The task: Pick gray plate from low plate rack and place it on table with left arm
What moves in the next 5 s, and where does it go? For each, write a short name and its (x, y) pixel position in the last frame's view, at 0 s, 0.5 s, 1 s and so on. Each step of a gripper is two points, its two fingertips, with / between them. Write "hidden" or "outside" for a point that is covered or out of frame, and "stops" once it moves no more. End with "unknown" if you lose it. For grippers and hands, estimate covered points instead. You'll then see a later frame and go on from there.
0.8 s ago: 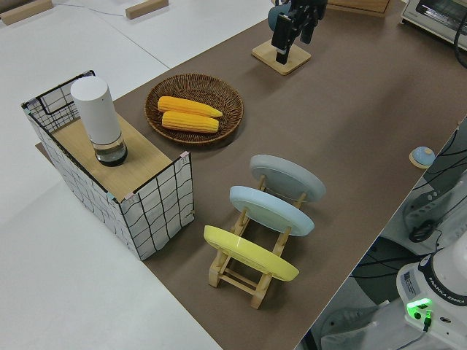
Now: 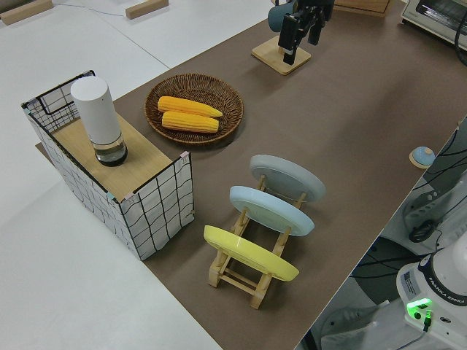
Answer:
gray plate: (287, 179) (287, 179) (287, 179) (287, 179) (287, 179) (287, 179) (287, 179) (287, 179) (291, 174) (303, 156) (321, 138)
black robot gripper: (288, 63)/(312, 44) (296, 73)/(320, 52) (305, 87)/(328, 66) (314, 104)/(336, 81) (304, 128)/(324, 105) (288, 153)/(307, 130) (275, 176)/(291, 153) (275, 178)/(285, 163) (277, 174)/(283, 164) (289, 153)/(294, 144) (305, 136)/(311, 128)

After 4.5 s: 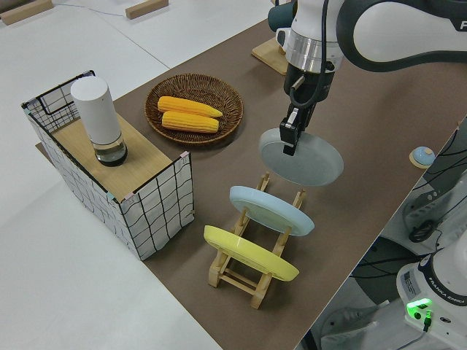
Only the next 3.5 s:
gray plate: (301, 157) (320, 139) (338, 121) (354, 105) (346, 123) (339, 138) (337, 144) (331, 150)
black robot gripper: (288, 154)/(293, 145) (304, 137)/(310, 129) (320, 120)/(326, 113) (334, 106)/(340, 99) (324, 127)/(331, 120) (316, 145)/(325, 136) (312, 150)/(334, 130) (297, 141)/(322, 118)

